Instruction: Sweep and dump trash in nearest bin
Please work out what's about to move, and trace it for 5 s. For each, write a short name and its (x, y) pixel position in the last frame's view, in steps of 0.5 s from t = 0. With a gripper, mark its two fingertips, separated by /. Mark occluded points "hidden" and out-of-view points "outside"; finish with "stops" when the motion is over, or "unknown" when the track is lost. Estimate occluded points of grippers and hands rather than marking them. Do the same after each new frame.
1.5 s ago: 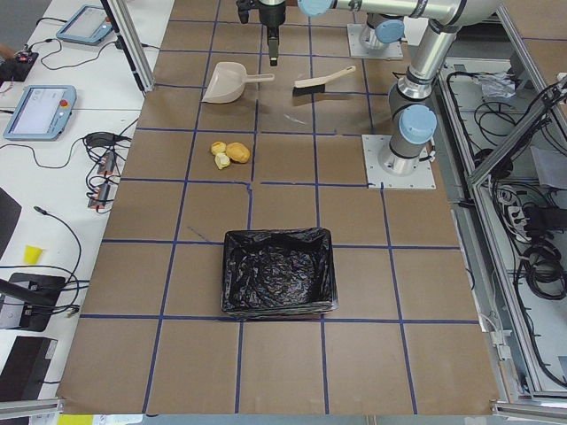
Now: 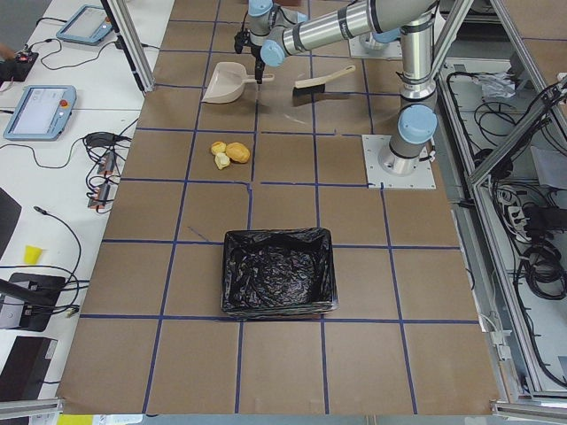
beige dustpan: (231, 82) (231, 82) (231, 82) (227, 78) (224, 81) (225, 96) (226, 110) (228, 137) (231, 168) (232, 183) (232, 182)
robot's left gripper: (259, 83)/(262, 67) (264, 89)/(267, 74) (266, 86)/(269, 75) (265, 80)/(267, 74) (259, 80)/(261, 74) (259, 87)/(261, 80) (261, 115)/(266, 108) (268, 155)/(276, 149) (268, 195)/(277, 190) (254, 209)/(264, 205) (246, 214)/(256, 211)
robot's right gripper: outside outside outside outside outside (283, 15)/(279, 4) (300, 33)/(294, 24) (315, 49)/(309, 39) (329, 63)/(322, 52) (334, 69)/(327, 59) (337, 75)/(330, 64)

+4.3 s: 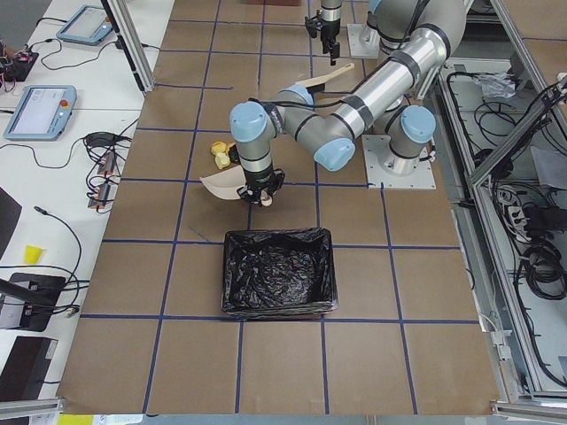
hand brush with black bristles: (320, 82) (320, 82) (320, 82) (320, 82) (319, 82) (319, 82) (311, 79) (286, 85) (260, 92) (243, 101) (239, 113)
robot's left gripper: (261, 206)/(270, 201) (249, 212)/(259, 208) (244, 212)/(253, 209) (240, 208)/(249, 206) (238, 206)/(247, 204) (240, 207)/(250, 205) stops
robot's right gripper: (331, 67)/(324, 56) (336, 72)/(329, 61) (339, 77)/(331, 66) (343, 79)/(335, 68) (344, 80)/(336, 70) (340, 79)/(338, 76) (334, 76)/(332, 73) (309, 82)/(307, 79) (284, 91)/(283, 88) (265, 98)/(264, 94) (263, 116)/(263, 112)

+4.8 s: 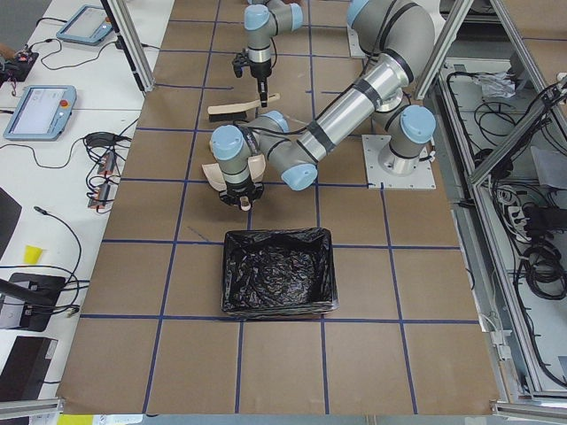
beige dustpan: (234, 176) (234, 176) (234, 176) (234, 176) (234, 176) (233, 176) (230, 174) (227, 172) (222, 168) (221, 170) (224, 177)
hand brush with black bristles: (239, 109) (239, 121) (239, 128) hidden hidden hidden hidden (244, 113) (261, 101) (274, 88) (283, 77)
orange-brown potato-like lump: hidden hidden hidden hidden hidden hidden hidden hidden (229, 157) (232, 162) (239, 173)
small yellow food chunk: hidden hidden hidden hidden (221, 164) (221, 162) (218, 160) (215, 158) (208, 155) (204, 159) (203, 169)
small yellow food chunk: hidden hidden hidden hidden (223, 175) (223, 174) (220, 172) (217, 170) (212, 168) (210, 173) (212, 185)
robot's left gripper: (242, 208)/(251, 205) (242, 208)/(251, 205) (242, 208)/(251, 205) (242, 208)/(251, 205) (242, 208)/(251, 205) (242, 207)/(251, 204) (242, 205)/(251, 202) (243, 204)/(252, 201) (244, 204)/(253, 200) (250, 204)/(259, 199) (267, 217)/(275, 210)
robot's right gripper: (263, 107)/(263, 103) (262, 126)/(261, 122) (266, 133)/(265, 129) (272, 142)/(272, 138) (278, 146)/(278, 142) (283, 147)/(283, 143) (270, 130)/(270, 126) (267, 115)/(268, 111) (283, 102)/(283, 98) (300, 89)/(300, 84) (307, 77)/(306, 73)

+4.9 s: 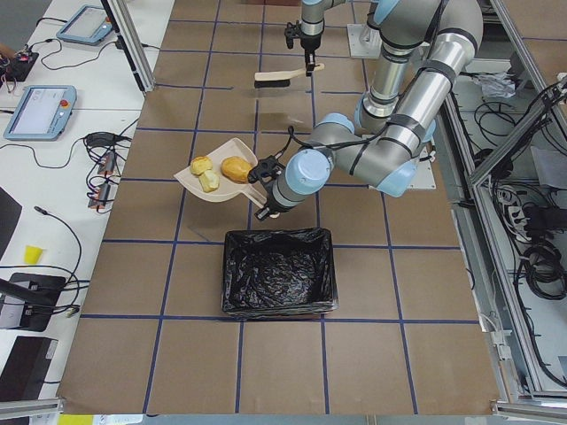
beige dustpan: (221, 174) (244, 207) (266, 238) (283, 254) (300, 269) (311, 280) (314, 284) (313, 285) (309, 278) (303, 266) (282, 244)
hand brush with black bristles: (283, 77) (283, 78) (282, 80) (286, 80) (290, 80) (295, 82) stops
orange-brown potato-like lump: (237, 169) (258, 199) (279, 229) (295, 242) (310, 255) (310, 255) (295, 252) (274, 253) (266, 254) stops
small yellow food chunk: (201, 165) (222, 202) (242, 237) (259, 252) (276, 268) (286, 278) (289, 276) (289, 266) hidden hidden hidden
small yellow food chunk: (209, 181) (233, 217) (256, 252) (274, 266) (291, 281) (301, 290) (296, 292) (280, 289) (273, 287) stops
robot's left gripper: (264, 214)/(272, 208) (292, 241)/(298, 233) (330, 271)/(335, 261) (353, 286)/(358, 276) (364, 295)/(369, 284) (373, 299)/(378, 288) (376, 304)/(381, 293) (377, 305)/(382, 294) (370, 290)/(376, 279) (368, 277)/(375, 267) (334, 241)/(342, 234)
robot's right gripper: (307, 77)/(306, 73) (305, 79)/(304, 75) (304, 81)/(303, 78) (305, 83)/(305, 80) (310, 81)/(310, 78) (317, 81)/(317, 77) (321, 83)/(320, 80) (320, 83)/(320, 80) (320, 83)/(319, 79) (320, 83)/(320, 79) (319, 84)/(318, 75)

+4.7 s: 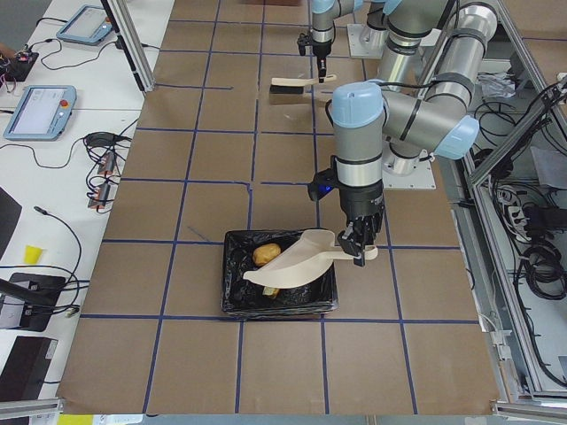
beige dustpan: (300, 262) (272, 235) (244, 208) (226, 179) (218, 148) (211, 117) (212, 106) (212, 95) (214, 86) (217, 83) (220, 79)
robot's left gripper: (360, 265)/(367, 256) (320, 233)/(329, 226) (293, 218)/(302, 212) (269, 198)/(278, 192) (252, 162)/(259, 157) (248, 130)/(254, 124) (254, 113)/(258, 107) (257, 99)/(260, 93) (255, 89)/(257, 82) (258, 82)/(260, 76) (258, 81)/(260, 76)
robot's right gripper: (320, 84)/(319, 79) (316, 83)/(315, 71) (295, 66)/(296, 55) (269, 45)/(273, 35) (257, 20)/(263, 8) (256, 18)/(261, 6) (255, 12)/outside stops

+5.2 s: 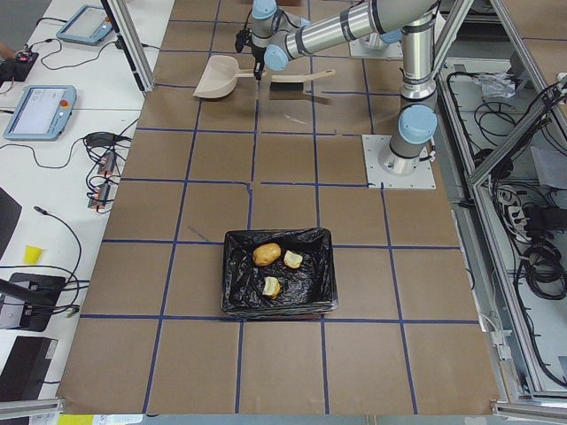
robot's left gripper: (259, 80)/(260, 75) (260, 79)/(262, 73) (262, 78)/(264, 72) (266, 78)/(267, 73) (263, 79)/(267, 64) (254, 82)/(256, 65) (269, 83)/(270, 65) (272, 62)/(273, 44) (276, 71)/(277, 53) (275, 74)/(276, 56) (259, 75)/(261, 58)

